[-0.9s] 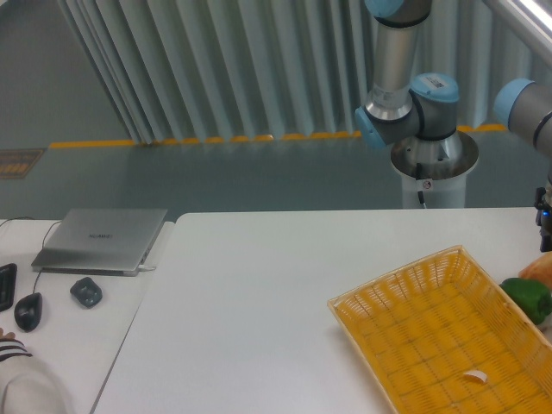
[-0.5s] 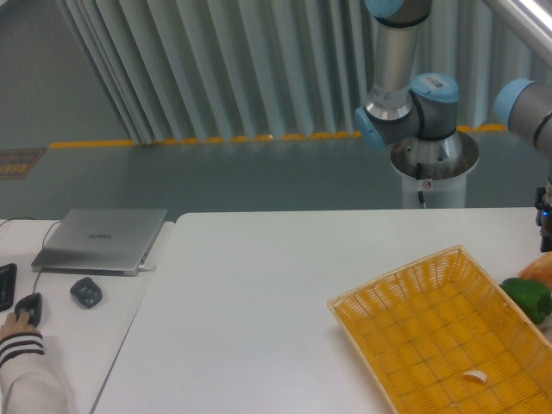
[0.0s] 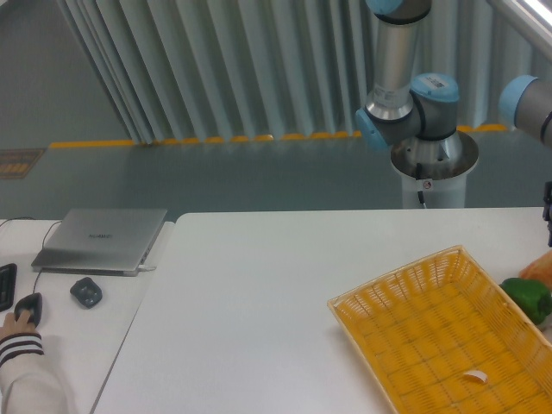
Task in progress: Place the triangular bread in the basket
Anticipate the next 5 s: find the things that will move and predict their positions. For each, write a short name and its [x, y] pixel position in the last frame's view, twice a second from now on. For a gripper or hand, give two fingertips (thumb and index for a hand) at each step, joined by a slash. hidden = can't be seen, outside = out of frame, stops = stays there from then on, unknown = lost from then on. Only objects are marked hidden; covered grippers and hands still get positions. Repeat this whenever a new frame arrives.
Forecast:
triangular bread: [549, 270] [549, 270] [549, 270] [549, 270] [549, 270] [548, 262] [547, 254] [520, 268] [472, 298] [447, 322] [441, 341]
human hand: [26, 311]/[10, 314] [24, 313]/[9, 317] [23, 315]/[8, 317] [22, 318]/[8, 322] outside outside outside outside [14, 344]/[2, 333] stops
gripper: outside outside outside outside outside outside outside outside [496, 280]/[492, 275] [451, 322]/[424, 297] [467, 318]/[434, 289]

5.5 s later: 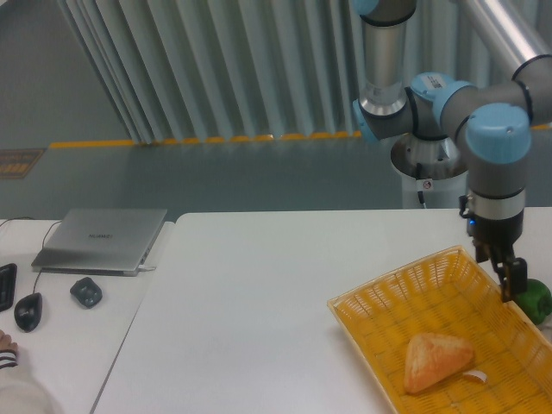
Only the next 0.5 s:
gripper: [507, 297]/[483, 262] [541, 279]/[524, 242]

